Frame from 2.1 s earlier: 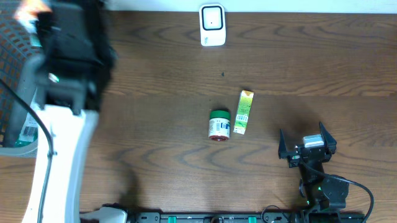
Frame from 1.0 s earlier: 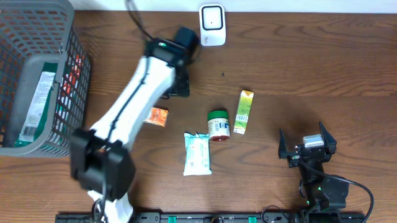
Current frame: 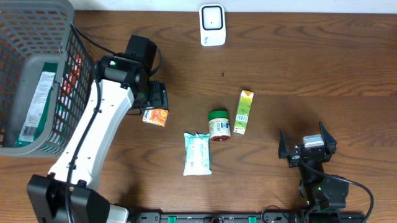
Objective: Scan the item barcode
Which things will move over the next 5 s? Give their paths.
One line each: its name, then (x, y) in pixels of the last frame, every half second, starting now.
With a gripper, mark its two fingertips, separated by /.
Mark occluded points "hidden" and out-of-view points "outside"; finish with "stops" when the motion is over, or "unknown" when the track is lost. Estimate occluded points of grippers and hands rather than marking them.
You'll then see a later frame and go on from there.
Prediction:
robot's left gripper: (131, 105)/(159, 102) (136, 101)/(161, 93) (142, 118)/(153, 106) (148, 125)/(156, 114) (149, 116)/(160, 107) (143, 114)/(158, 105) (148, 118)/(157, 111) (150, 118)/(157, 114) (153, 113)/(154, 113) (148, 104)/(149, 103) (175, 92)/(176, 93)

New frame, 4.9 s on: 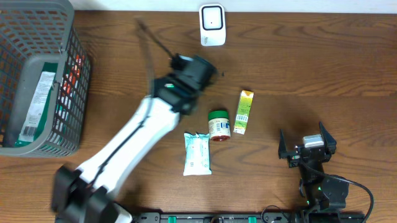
small orange box: hidden (194, 98) (195, 97) (193, 99) (184, 99) (184, 99) (184, 99) (181, 94) hidden (195, 92) (192, 94)
robot's left gripper: (169, 91)/(170, 91) (191, 96)/(192, 96) (193, 95)/(194, 96) (191, 97)/(195, 100) (189, 98)/(196, 102) (163, 77)/(176, 77) (170, 99)/(179, 98) (176, 101)/(177, 101) (178, 82)/(179, 82) (190, 95)/(190, 96) (187, 95)/(193, 99)

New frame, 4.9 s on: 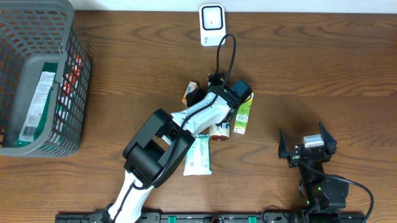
robot's left gripper: (187, 95)/(193, 99) (186, 94)/(196, 99) (189, 91)/(202, 96) (135, 50)/(156, 46) (63, 68)/(85, 57) (60, 70)/(81, 60) (27, 48)/(46, 34) (9, 72)/(31, 53) (30, 87)/(57, 69) (52, 83)/(67, 75) (66, 83)/(71, 80)

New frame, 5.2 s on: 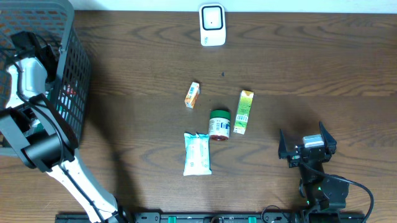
red stick sachet: (67, 87) (64, 91) (62, 95) (60, 97) (59, 96) (59, 95) (59, 95) (60, 95) hidden (45, 93) (47, 91)
robot's left gripper: (66, 81)/(68, 80) (44, 90)/(46, 89) (39, 100)/(64, 91) (45, 101)/(71, 94) (48, 103)/(75, 97) (57, 101)/(64, 99) (44, 102)/(68, 97) (42, 104)/(71, 99) (43, 103)/(72, 97) (28, 108)/(58, 98) (48, 100)/(77, 95)

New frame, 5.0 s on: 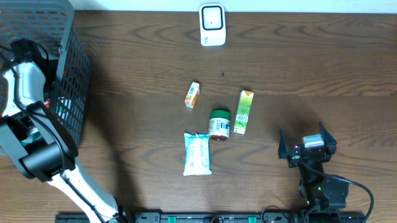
large green flat package: (45, 104) (45, 103) (43, 104) (39, 106) (35, 107) (37, 105) (37, 105) (33, 108) (25, 107) (12, 87) (50, 56)
red stick sachet: (47, 91) (50, 89) (49, 88) (47, 89) (43, 90) (47, 88) (48, 88) hidden hidden hidden (30, 43)
robot's left gripper: (48, 100)/(77, 95) (44, 97)/(74, 94) (35, 98)/(65, 94) (33, 101)/(63, 94) (31, 96)/(62, 88) (37, 98)/(66, 92) (45, 98)/(60, 95) (40, 103)/(47, 101) (31, 101)/(32, 100) outside (73, 50)/(76, 49)

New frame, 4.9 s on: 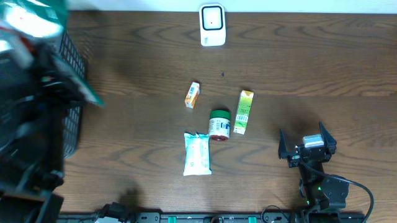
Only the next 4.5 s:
large green flat package: (40, 50) (89, 81) (138, 113) (148, 120) stops
red stick sachet: (17, 37) (79, 68) (141, 98) (154, 104) stops
robot's left gripper: (45, 45)/(48, 44) (139, 76)/(141, 76) (146, 100)/(162, 99) (133, 87)/(159, 82) (63, 88)/(92, 72) (33, 99)/(63, 77) stops

